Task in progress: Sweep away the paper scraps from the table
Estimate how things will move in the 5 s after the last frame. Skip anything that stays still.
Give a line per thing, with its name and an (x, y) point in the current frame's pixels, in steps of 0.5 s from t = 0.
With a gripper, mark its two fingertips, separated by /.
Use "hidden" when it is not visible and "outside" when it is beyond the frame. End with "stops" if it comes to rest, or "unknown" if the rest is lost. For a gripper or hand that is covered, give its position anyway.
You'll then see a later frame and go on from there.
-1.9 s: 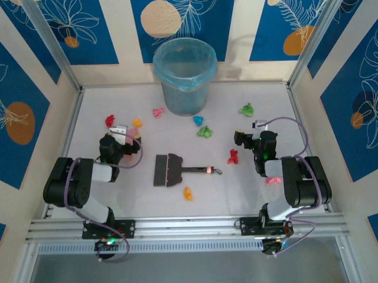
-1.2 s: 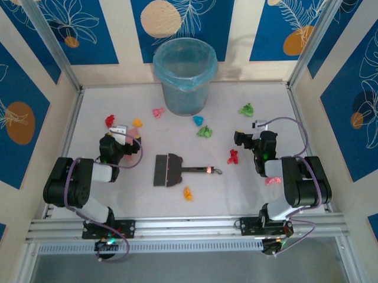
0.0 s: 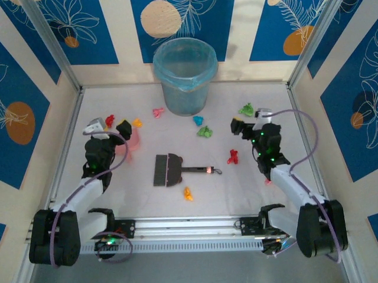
dark hand brush: (181, 170) (181, 170) (181, 170) (181, 170) (180, 170) (180, 170) (180, 164) (178, 156) (177, 147) (175, 144) (174, 145)
robot's left gripper: (106, 125)/(124, 119) (126, 130)/(140, 120) (135, 158)/(150, 144) (127, 166)/(144, 155) (126, 164)/(144, 154) (124, 164)/(142, 154) (125, 163)/(143, 154) (137, 157)/(150, 152) (151, 150)/(161, 143) (161, 145)/(167, 138) (164, 143)/(166, 140)
robot's right gripper: (236, 118)/(257, 119) (214, 119)/(228, 121) (197, 167)/(209, 164) (195, 173)/(205, 166) (195, 173)/(203, 166) (198, 177)/(205, 169) (200, 177)/(204, 173) (197, 175)/(200, 172) (191, 160)/(194, 160) (187, 161)/(191, 161) (186, 163)/(190, 162)

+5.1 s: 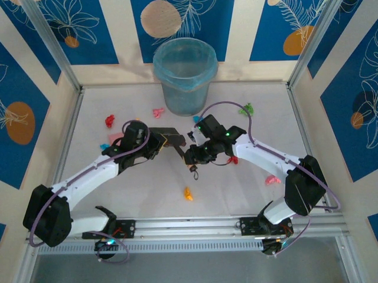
dark hand brush: (174, 145) (167, 146) (166, 144) (166, 144) (166, 143) (169, 142) (186, 129) (202, 128) (208, 131) stops
robot's left gripper: (164, 143)/(165, 141) (157, 145)/(158, 143) (155, 144)/(156, 142) (155, 144)/(155, 141) (154, 144)/(154, 141) (154, 145)/(156, 134) (145, 131)/(160, 120) (120, 156)/(143, 151) (121, 165)/(141, 157) (125, 162)/(139, 155) (128, 159)/(138, 154)
robot's right gripper: (185, 163)/(189, 162) (186, 156)/(202, 154) (184, 161)/(200, 158) (177, 155)/(187, 153) (179, 155)/(184, 154) (181, 152)/(186, 151) (196, 144)/(201, 143) (218, 144)/(223, 144) (220, 147)/(226, 147) stops

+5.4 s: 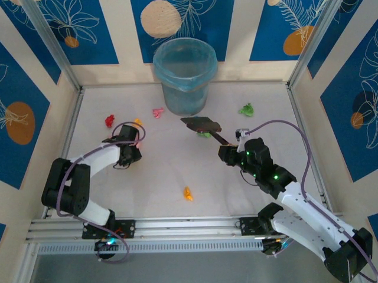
dark hand brush: (208, 129) (194, 133) (160, 124) (141, 117) (140, 119) (139, 131) (146, 133) (175, 127) (193, 136) (188, 147) (187, 147)
pink dustpan: (127, 143) (128, 142) (132, 154) (133, 158) (133, 154) (134, 153) (135, 150) (138, 141) (151, 113) (169, 78) (185, 56)
orange paper scrap: (137, 123) (137, 123) (137, 123) (137, 123) (137, 126) hidden hidden (138, 146) (148, 119) (157, 94) hidden
robot's left gripper: (129, 160)/(135, 157) (132, 159)/(134, 158) (134, 172)/(137, 171) (135, 176)/(138, 174) (135, 171)/(138, 170) (134, 169)/(137, 168) (136, 168)/(139, 167) (139, 165)/(143, 165) (143, 140)/(146, 139) (176, 92)/(179, 91) (207, 66)/(209, 63)
robot's right gripper: (220, 147)/(226, 146) (211, 148)/(216, 148) (168, 132)/(174, 131) (150, 123)/(155, 123) (149, 123)/(154, 123) (154, 136)/(159, 137) (160, 140)/(165, 141) (191, 139)/(196, 139) (215, 150)/(220, 150) (203, 160)/(207, 158) (203, 161)/(208, 158)

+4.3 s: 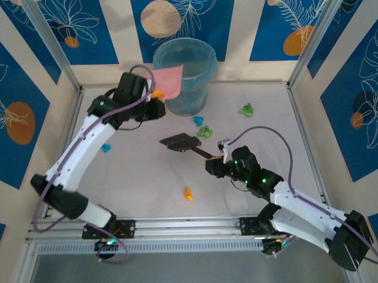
dark hand brush: (188, 147) (187, 147) (186, 147) (185, 147) (186, 147) (189, 143) (191, 133) (182, 122) (164, 113) (154, 113) (153, 130)
pink dustpan: (163, 87) (178, 65) (194, 42) (197, 35) (199, 35) (175, 70) (146, 134) (140, 161) (142, 163) (144, 162) (146, 160)
pink paper scrap: hidden hidden (158, 113) (158, 113) (158, 113) (158, 113) (158, 113) (158, 113) (158, 113) (157, 117) (155, 137)
robot's left gripper: (161, 112)/(164, 111) (201, 70)/(203, 68) (207, 57)/(207, 54) (203, 53)/(202, 50) (205, 48)/(204, 45) (179, 98)/(180, 96) (133, 159)/(137, 158) (138, 182)/(141, 181) (139, 181)/(142, 180) (139, 180)/(143, 179) (140, 176)/(143, 176)
robot's right gripper: (206, 161)/(210, 159) (203, 161)/(208, 159) (203, 160)/(207, 158) (202, 161)/(207, 159) (203, 161)/(207, 159) (205, 159)/(210, 157) (213, 154)/(218, 152) (183, 131)/(189, 130) (160, 121)/(166, 121) (161, 119)/(167, 119) (162, 138)/(167, 138)

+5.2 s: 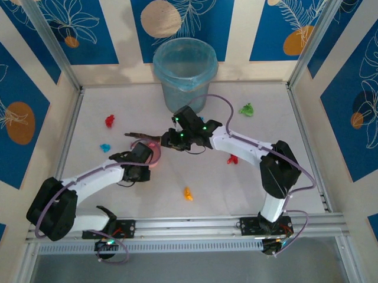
dark hand brush: (152, 139) (153, 140) (176, 133) (191, 142) (195, 140) (193, 143) (192, 144) (191, 146) (191, 147) (191, 148) (187, 148)
pink dustpan: (146, 159) (146, 158) (145, 155) (142, 140) (146, 104) (177, 67) (197, 47) (198, 43) (197, 45) (189, 57) (152, 101)
pink paper scrap: (153, 146) (151, 156) (150, 158) (148, 145) (151, 110) (177, 73) hidden hidden hidden hidden hidden
robot's left gripper: (140, 175)/(144, 175) (142, 174)/(145, 174) (141, 172)/(145, 172) (139, 164)/(143, 164) (141, 127)/(145, 126) (176, 87)/(179, 87) (201, 70)/(203, 68) (202, 66)/(203, 63) (203, 53)/(202, 49) (199, 76)/(199, 73) (151, 133)/(153, 132)
robot's right gripper: (162, 144)/(168, 146) (166, 148)/(170, 151) (191, 144)/(196, 144) (209, 162)/(214, 161) (211, 159)/(216, 158) (210, 161)/(214, 159) (209, 162)/(213, 160) stops

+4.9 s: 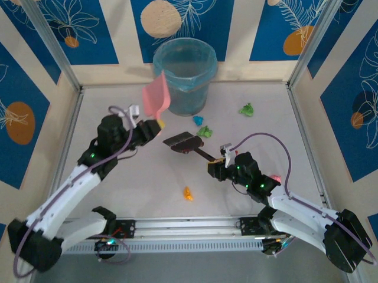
dark hand brush: (190, 147) (170, 149) (142, 148) (111, 145) (117, 151) (149, 150) (173, 136) (181, 127) (181, 124) (179, 128) (178, 133)
pink dustpan: (157, 98) (124, 119) (100, 133) (91, 137) (90, 137) (96, 136) (124, 140) (146, 154) (158, 166) (158, 162) (159, 158)
blue paper scrap: hidden hidden hidden hidden hidden hidden (167, 139) (167, 139) (166, 140) (165, 145) (164, 150)
robot's left gripper: (161, 125)/(163, 123) (125, 153)/(128, 152) (111, 159)/(114, 157) (106, 162)/(109, 160) (105, 162)/(108, 160) (108, 162)/(112, 161) (124, 160)/(127, 159) (146, 173)/(149, 173) (149, 184)/(152, 184) (153, 175)/(156, 175) (152, 172)/(155, 172)
robot's right gripper: (208, 163)/(212, 161) (199, 168)/(203, 165) (162, 157)/(166, 153) (130, 155)/(134, 150) (133, 160)/(137, 155) (165, 160)/(169, 157) (187, 148)/(193, 147) (196, 140)/(201, 142) (188, 132)/(192, 134) (181, 139)/(185, 142) (182, 151)/(186, 154)

